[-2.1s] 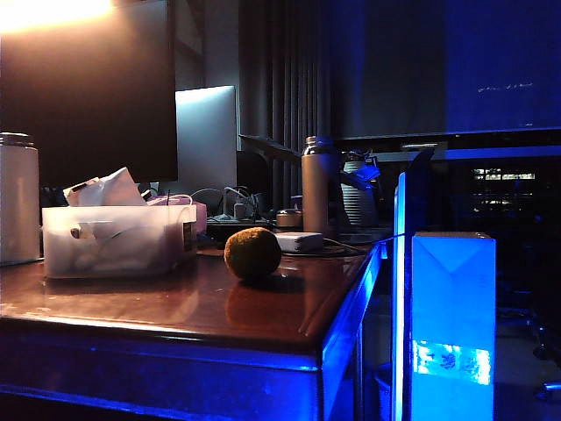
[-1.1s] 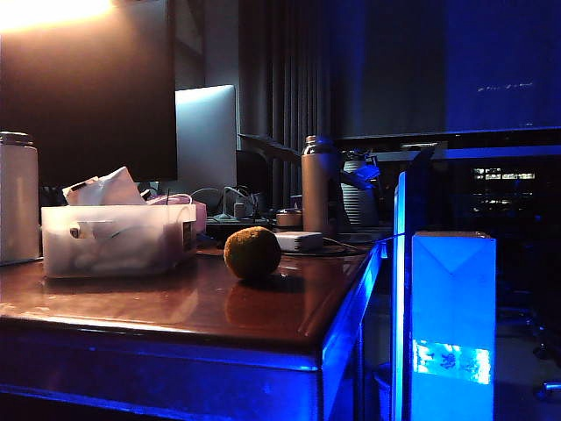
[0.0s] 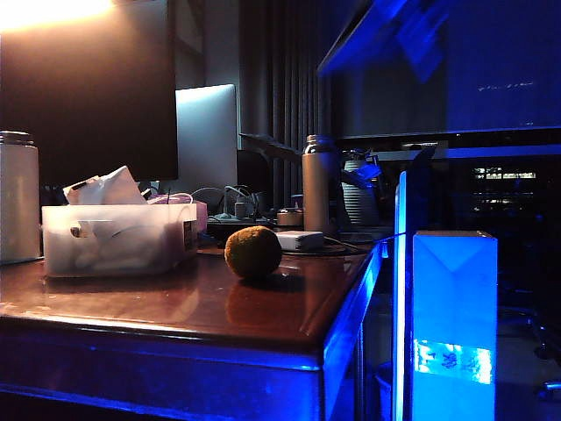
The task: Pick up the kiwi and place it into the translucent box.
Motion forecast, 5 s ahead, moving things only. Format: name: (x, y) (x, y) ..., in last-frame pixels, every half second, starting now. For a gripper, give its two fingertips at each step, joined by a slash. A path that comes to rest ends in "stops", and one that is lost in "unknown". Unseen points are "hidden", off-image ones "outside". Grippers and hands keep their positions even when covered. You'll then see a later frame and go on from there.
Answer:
brown kiwi: (252, 253) (252, 253) (247, 252) (237, 253) (224, 254) (227, 235) (197, 133) (177, 160) (160, 200) (154, 204) (150, 206)
robot's right gripper: (318, 73)/(319, 75) (234, 204)/(275, 227) (218, 224)/(276, 246) (192, 256)/(255, 274) (196, 259)/(252, 274) (199, 254)/(243, 266) (171, 125)/(209, 139) (151, 163)/(188, 173) (136, 184)/(186, 193) (151, 121)/(186, 130) outside

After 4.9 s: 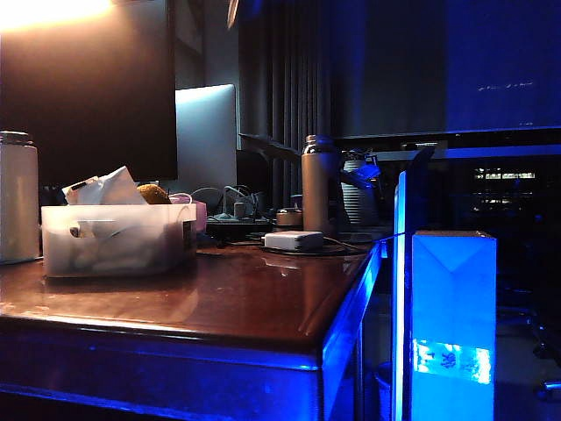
robot's right gripper: (233, 15)/(235, 15) outside outside outside outside (552, 110)/(554, 111) (557, 177)/(559, 178) (557, 177)/(559, 178) outside outside outside

